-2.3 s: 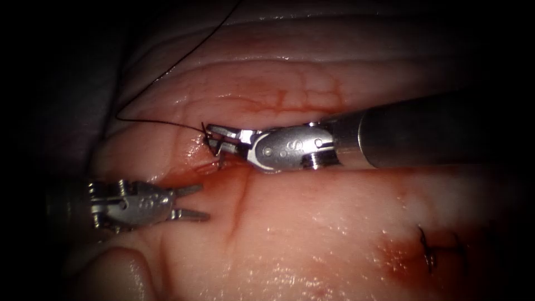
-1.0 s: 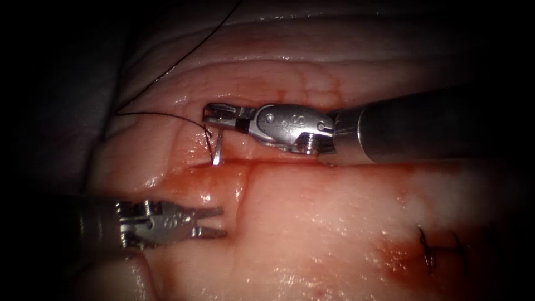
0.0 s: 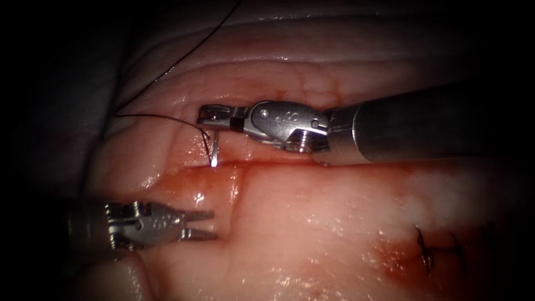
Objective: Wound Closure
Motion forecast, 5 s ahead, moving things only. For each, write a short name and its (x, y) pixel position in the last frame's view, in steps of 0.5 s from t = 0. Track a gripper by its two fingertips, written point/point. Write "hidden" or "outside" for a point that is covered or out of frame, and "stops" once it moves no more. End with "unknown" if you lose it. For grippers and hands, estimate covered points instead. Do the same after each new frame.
curved suture needle: (214, 145) (213, 145) (211, 142) (210, 143) (210, 144) (209, 145) (206, 157) (201, 176) (194, 199) (196, 192) (209, 164)
black suture thread: (165, 80) (165, 80) (165, 80) (165, 82) (165, 84) (165, 85) (165, 87) (165, 90) (165, 94) (165, 93) (166, 89)
left gripper: (214, 215)/(217, 236) (197, 207)/(201, 229) (202, 209)/(206, 226) (204, 210)/(207, 226) (206, 211)/(208, 226) (207, 212)/(210, 227) (205, 216)/(209, 229) (200, 222)/(207, 230) (199, 222)/(204, 230) (195, 213)/(200, 225) (188, 181)/(193, 210)
right gripper: (200, 110)/(198, 121) (199, 110)/(197, 122) (197, 108)/(196, 119) (196, 111)/(194, 121) (196, 113)/(193, 123) (195, 116)/(192, 125) (191, 133)/(188, 140) (186, 153)/(184, 160) (178, 181)/(176, 188) (186, 168)/(184, 178) (228, 125)/(225, 144)

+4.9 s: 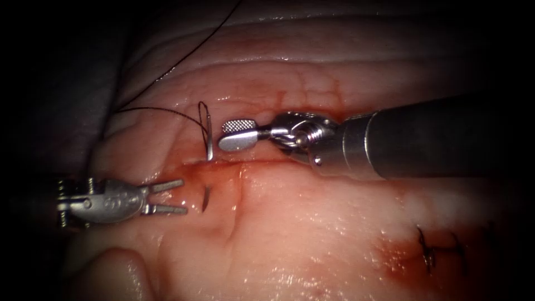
curved suture needle: (208, 165) (211, 161) (214, 165) (211, 168) (194, 168) (158, 162) (116, 158) (126, 178) (132, 196) (133, 212) (133, 230)
black suture thread: (166, 89) (166, 89) (167, 98) (167, 104) (166, 104) (163, 103) (164, 107) (166, 109) (167, 112) (170, 117) (177, 126)
left gripper: (182, 182)/(187, 211) (212, 177)/(215, 205) (217, 181)/(217, 200) (214, 179)/(214, 191) (199, 164)/(197, 175) (160, 151)/(157, 161) (111, 155)/(106, 165) (118, 188)/(115, 203) (123, 216)/(119, 234) (122, 234)/(119, 253) (121, 255)/(118, 274)
right gripper: (222, 126)/(219, 145) (250, 120)/(247, 137) (247, 138)/(246, 156) (239, 166)/(238, 186) (224, 181)/(221, 202) (219, 174)/(214, 195) (218, 174)/(214, 196) (209, 164)/(203, 192) (205, 165)/(198, 193) (207, 184)/(203, 200) (205, 215)/(204, 223)

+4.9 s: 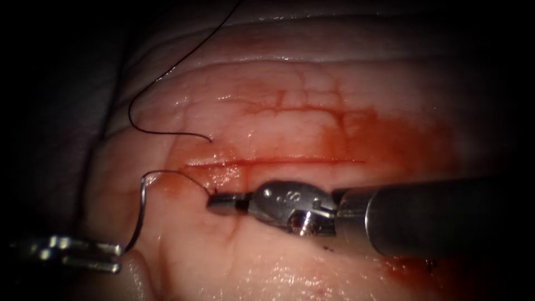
curved suture needle: (134, 226) (132, 249) (97, 208) (62, 167) (81, 181) (101, 194) (74, 171) (56, 153) (66, 155) (61, 151) (45, 144)
black suture thread: (171, 121) (199, 144) (190, 130) (181, 117) (192, 151) (203, 185) (191, 183) (183, 181) (193, 195) (189, 205) (178, 212)
left gripper: (121, 249)/(119, 268) (120, 277)/(115, 295) (89, 233)/(86, 248) (59, 190)/(57, 201) (79, 203)/(78, 219) (99, 217)/(100, 236) (75, 192)/(76, 207) (58, 171)/(60, 184) (68, 171)/(71, 186) (64, 164)/(68, 179) (51, 153)/(55, 167)
right gripper: (209, 199)/(207, 207) (191, 279)/(189, 288) (196, 220)/(193, 245) (201, 161)/(196, 201) outside outside outside (209, 195)/(208, 233) (199, 266)/(199, 281) (198, 256)/(200, 276) (204, 192)/(208, 237)

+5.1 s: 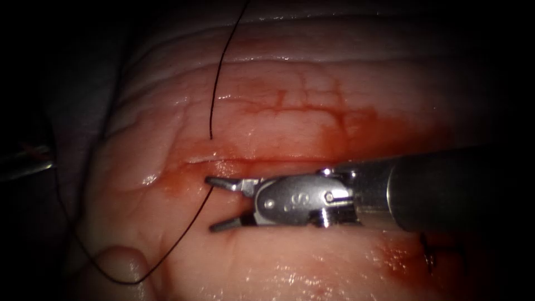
curved suture needle: (42, 142) (53, 144) (79, 151) (76, 147) (74, 145) (75, 147) (76, 149) (78, 150) (78, 150) (79, 151) (83, 154)
black suture thread: (176, 213) (180, 213) (205, 211) (207, 209) (205, 209) (207, 208) (215, 206) (221, 205) (222, 205) (225, 206) (226, 207)
left gripper: (48, 151)/(53, 165) (64, 157)/(68, 174) (89, 169)/(93, 185) (86, 165)/(89, 181) (84, 164)/(87, 180) (85, 166)/(88, 182) (87, 167)/(90, 183) (88, 168)/(90, 184) (88, 168)/(91, 184) (90, 169)/(92, 185) (94, 172)/(96, 188)
right gripper: (206, 180)/(210, 229) (208, 202)/(209, 210) outside (210, 184)/(217, 233) (206, 188)/(208, 212) (199, 206)/(202, 225) (193, 231)/(201, 269) (205, 206)/(213, 254) (205, 188)/(206, 203) (230, 250)/(230, 259) outside

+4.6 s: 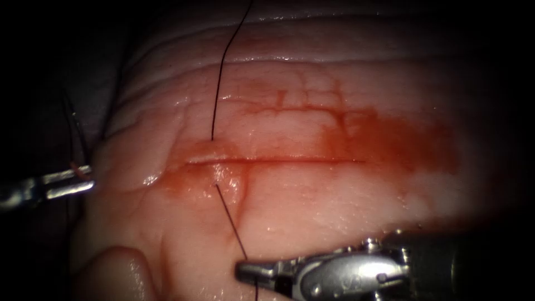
curved suture needle: (79, 151) (84, 155) (84, 155) (84, 155) (84, 155) (86, 157) (88, 158) stops
left gripper: (90, 170)/(93, 186) (94, 173)/(97, 189) (94, 173)/(97, 189) (94, 173)/(97, 190) (94, 173)/(97, 190) (97, 175)/(100, 191) (99, 176)/(101, 193) stops
right gripper: (237, 267)/(236, 275) outside outside outside (214, 191)/(214, 198) outside outside (230, 203)/(234, 251) (228, 221)/(230, 254) (225, 240)/(226, 257) outside

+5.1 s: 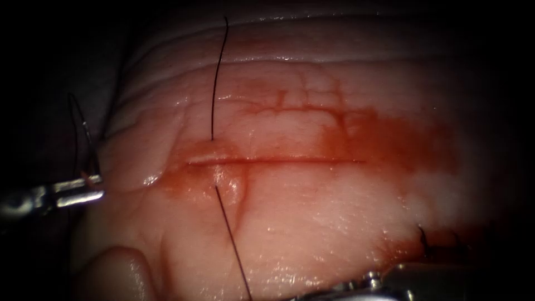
curved suture needle: (89, 160) (91, 161) (91, 161) (91, 161) (91, 161) (91, 162) (92, 162) (92, 163) (94, 164) (97, 166) (99, 167)
black suture thread: (227, 215) (225, 223) (230, 222) (234, 222) (238, 222) (233, 225) (225, 228) (219, 231) stops
left gripper: (101, 179)/(104, 195) (102, 180)/(104, 196) (102, 181)/(104, 196) (102, 181)/(104, 197) (102, 181)/(104, 197) (102, 181)/(105, 198) (103, 182)/(105, 198) (103, 183)/(106, 198) (105, 184)/(108, 200) (107, 185)/(110, 201) (110, 186)/(112, 201)
right gripper: outside outside (227, 268)/(236, 300) (221, 234)/(226, 255) (216, 201)/(217, 210) (233, 193)/(235, 214) (257, 192)/(259, 230) (272, 181)/(273, 230) (256, 127)/(242, 166) (237, 84)/(213, 111) (210, 82)/(197, 96)

